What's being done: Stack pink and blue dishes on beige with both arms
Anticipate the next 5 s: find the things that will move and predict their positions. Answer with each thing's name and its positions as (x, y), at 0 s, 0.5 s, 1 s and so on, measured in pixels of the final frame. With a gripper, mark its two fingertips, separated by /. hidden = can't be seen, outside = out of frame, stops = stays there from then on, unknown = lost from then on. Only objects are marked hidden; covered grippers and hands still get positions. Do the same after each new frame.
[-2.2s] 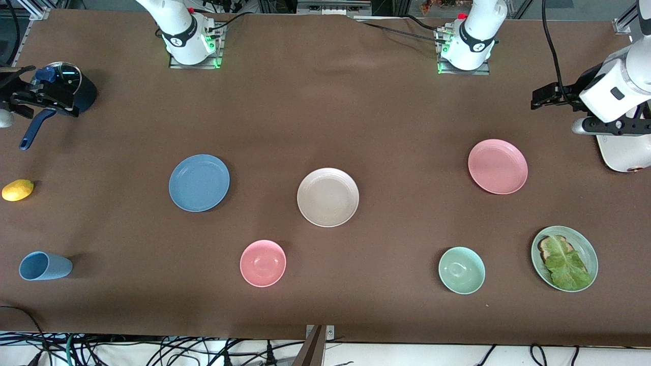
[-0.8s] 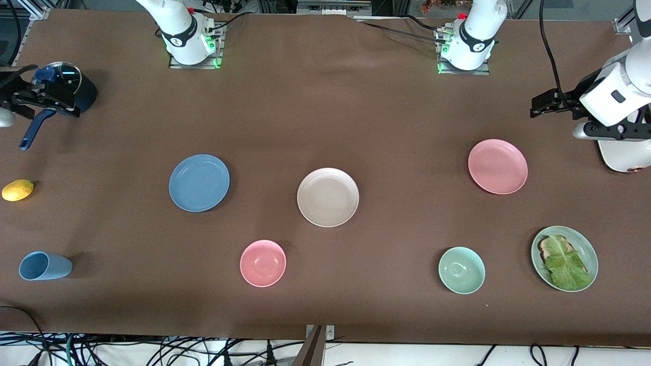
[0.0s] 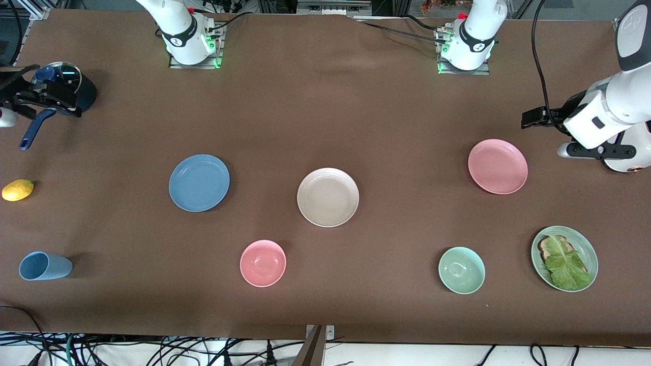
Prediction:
pink plate: (497, 167) (497, 167) (497, 167) (497, 167) (497, 167) (497, 167) (497, 167) (497, 167) (495, 167) (494, 166) (471, 169)
robot's left gripper: (524, 124)/(561, 126) (527, 142)/(562, 143) (548, 165)/(579, 169) (541, 174)/(568, 180) (527, 175)/(550, 181) (517, 169)/(539, 176) (518, 165)/(540, 172) (515, 167)/(535, 173) (519, 171)/(525, 172) (521, 171)/(522, 172) (524, 173)/(525, 173)

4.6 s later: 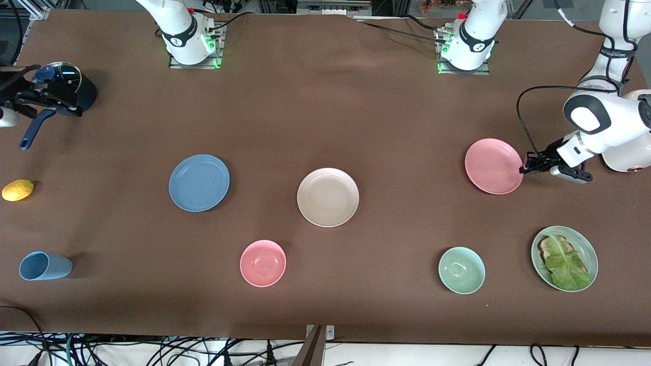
pink plate: (494, 166) (466, 169) (438, 173) (410, 177) (366, 184) (340, 188) (331, 193) (329, 194) stops
robot's left gripper: (521, 171)/(522, 172) (524, 174)/(525, 175) (493, 180)/(494, 180) (442, 180)/(443, 180) (397, 183)/(399, 183) (367, 184)/(368, 184) (359, 189)/(361, 189) (360, 191)/(361, 190) (355, 189)/(356, 189) (350, 195)/(366, 192) (387, 195)/(409, 194)
robot's right gripper: (36, 116)/(78, 114) (36, 116)/(78, 114) (36, 116)/(78, 114) (36, 116)/(78, 114) (36, 116)/(78, 114) (36, 116)/(78, 114) (36, 116)/(78, 114) (36, 116)/(78, 114) (36, 116)/(78, 114) (36, 116)/(77, 114) (49, 120)/(88, 119)

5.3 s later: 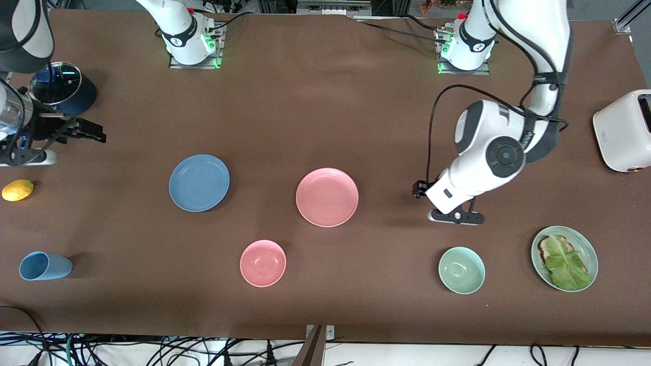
blue plate: (199, 183) (199, 183) (199, 183) (199, 183) (199, 183) (199, 185) (201, 187) (219, 185) (279, 186) (315, 192) (324, 195)
robot's left gripper: (418, 195)/(442, 197) (485, 185)/(513, 190) (548, 165)/(584, 170) (555, 147)/(591, 149) (550, 128)/(592, 132) (552, 105)/(593, 107) (555, 104)/(594, 106) (552, 103)/(591, 105) (550, 104)/(588, 106) (538, 113)/(576, 116) (532, 122)/(570, 126)
robot's right gripper: (66, 141)/(102, 140) (114, 162)/(142, 162) (136, 180)/(160, 183) (151, 182)/(173, 184) (165, 185)/(177, 185) (170, 187)/(172, 187) (170, 189)/(172, 189) (185, 183)/(186, 183) (254, 180)/(256, 180) (285, 189)/(286, 189) (294, 193)/(296, 193)

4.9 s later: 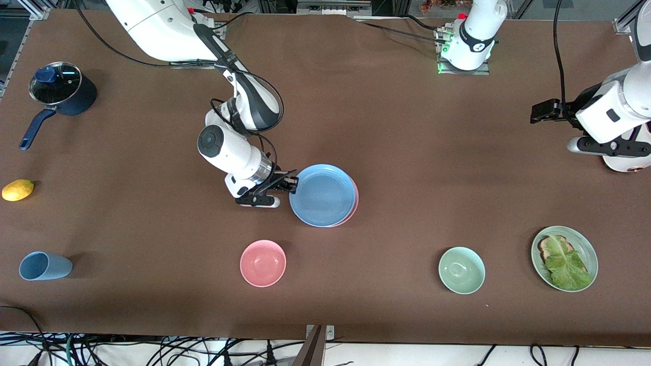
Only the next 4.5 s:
robot's left gripper: (533, 119)/(572, 123) (532, 129)/(570, 132) (533, 129)/(571, 132) (532, 124)/(570, 127) (532, 116)/(569, 119) (532, 115)/(570, 118) (533, 131)/(572, 135) stops
robot's right gripper: (291, 193)/(293, 193) (298, 192)/(299, 192) (287, 194)/(303, 194) (231, 182)/(259, 183) (159, 149)/(195, 149) (51, 126)/(91, 128) (19, 112)/(60, 114) (23, 115)/(65, 116) (17, 120)/(58, 122) (21, 120)/(61, 123)

